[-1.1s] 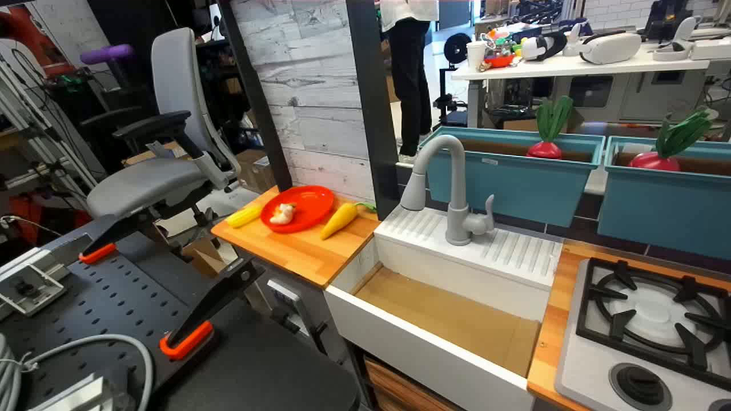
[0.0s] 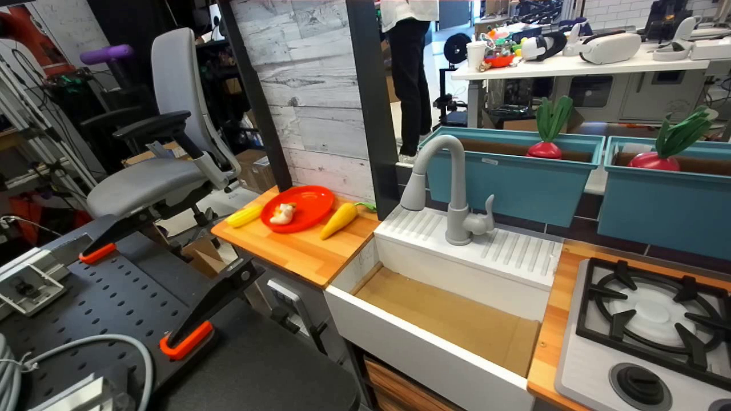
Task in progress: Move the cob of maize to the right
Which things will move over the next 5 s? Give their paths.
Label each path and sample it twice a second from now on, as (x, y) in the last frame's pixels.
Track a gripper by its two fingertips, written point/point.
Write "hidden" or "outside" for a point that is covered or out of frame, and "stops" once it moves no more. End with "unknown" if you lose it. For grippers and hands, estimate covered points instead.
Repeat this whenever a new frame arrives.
gripper: outside outside outside (200, 69)/(167, 66) (204, 129)/(171, 119) (219, 187)/(192, 172) (226, 207)/(204, 195) (236, 208)/(215, 200) (245, 210)/(225, 205) (252, 216)/(232, 211) (252, 219)/(241, 216)

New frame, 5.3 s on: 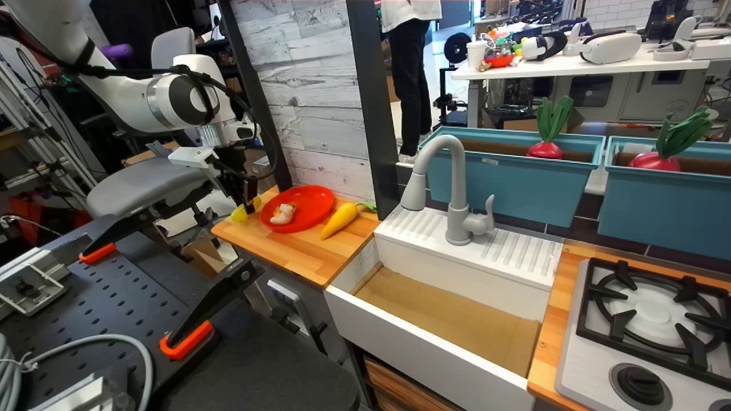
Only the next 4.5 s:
yellow maize cob: (246, 209) (244, 192) (249, 186) (269, 196) (280, 214) (292, 232) (301, 242) (311, 248) stops
gripper: (252, 212)/(245, 210) (250, 196)/(243, 195) (255, 190)/(248, 187) (274, 205)/(270, 198) (288, 223)/(286, 213) (294, 241)/(292, 231) (302, 251)/(301, 242) (310, 256)/(309, 247) (317, 259)/(315, 236) (317, 255)/(314, 225)

